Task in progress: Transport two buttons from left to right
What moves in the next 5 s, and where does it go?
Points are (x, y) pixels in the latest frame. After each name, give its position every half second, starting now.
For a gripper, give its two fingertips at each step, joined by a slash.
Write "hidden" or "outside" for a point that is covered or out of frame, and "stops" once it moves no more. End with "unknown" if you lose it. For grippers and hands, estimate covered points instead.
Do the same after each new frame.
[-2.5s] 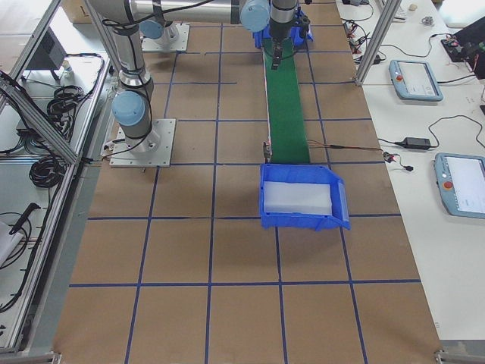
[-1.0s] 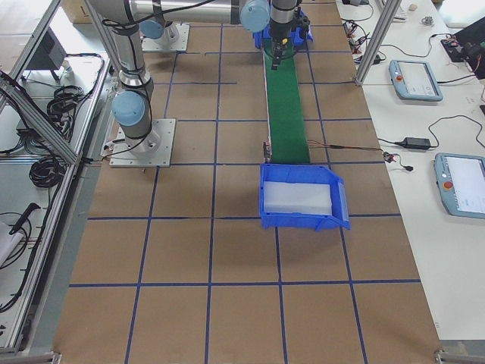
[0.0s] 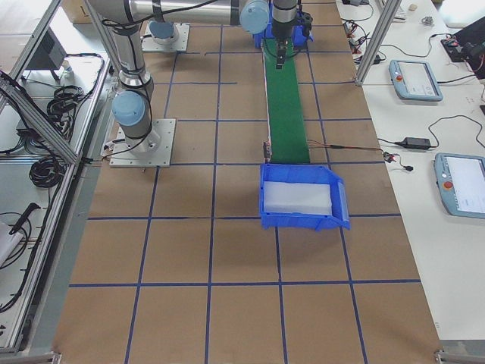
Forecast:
red push button: hidden hidden hidden hidden hidden (287, 13) (285, 25) (282, 36) (280, 41) stops
right gripper: (279, 68)/(282, 63) (283, 81)/(295, 80) (288, 95)/(309, 97) (289, 107)/(314, 110) (288, 118)/(312, 121) (286, 126)/(310, 127) (286, 125)/(309, 125) stops
left gripper: outside outside (291, 21)/(293, 18) (290, 19)/(292, 16) (288, 15)/(291, 12) (286, 16)/(289, 13) (283, 27)/(288, 25) (281, 38)/(286, 35) (278, 42)/(284, 40) outside outside

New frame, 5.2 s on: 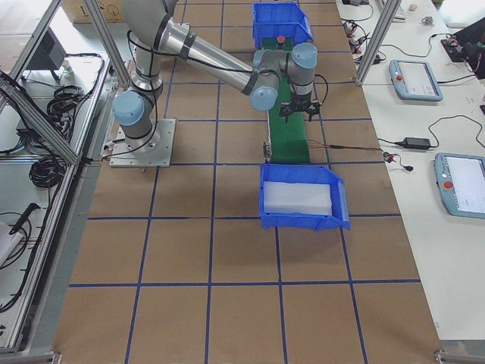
red push button: (280, 43) (281, 44) (281, 46) (281, 47) (281, 49) (282, 50) (282, 52) (282, 53) (282, 54) (283, 55) hidden

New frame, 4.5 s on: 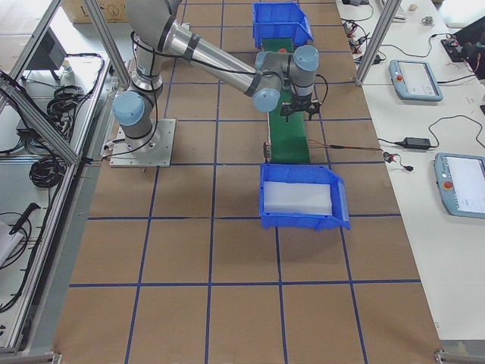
yellow push button: (286, 82) (286, 84) (286, 85) (286, 87) (286, 88) (287, 90) (287, 92) (287, 93) (288, 95) (288, 97) (288, 99)

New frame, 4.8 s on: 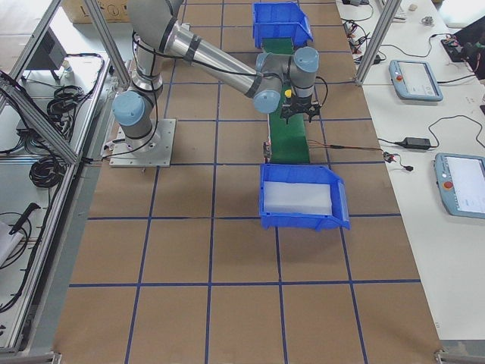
yellow push button: (288, 98) (288, 100) (289, 102) (289, 104) (289, 106) (289, 108) (290, 111) (290, 114) (291, 117) (291, 119) (292, 121)

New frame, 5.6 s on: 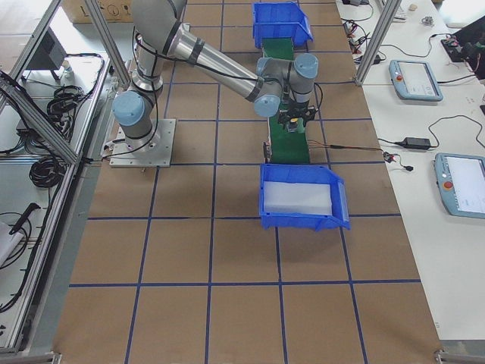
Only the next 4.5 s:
yellow push button: (293, 124) (300, 126) (307, 127) (310, 143) (308, 174) (305, 190) (302, 197) (299, 202) stops
red push button: hidden hidden (288, 99) (288, 100) (288, 102) (288, 105) (288, 107) (288, 108) hidden hidden
right gripper: (286, 129)/(302, 127) (293, 130)/(308, 128) (301, 131)/(313, 129) (304, 147)/(315, 145) (303, 177)/(314, 175) (299, 191)/(315, 189) (294, 194)/(316, 192) (291, 184)/(317, 182) (290, 154)/(314, 154) (289, 130)/(312, 131)

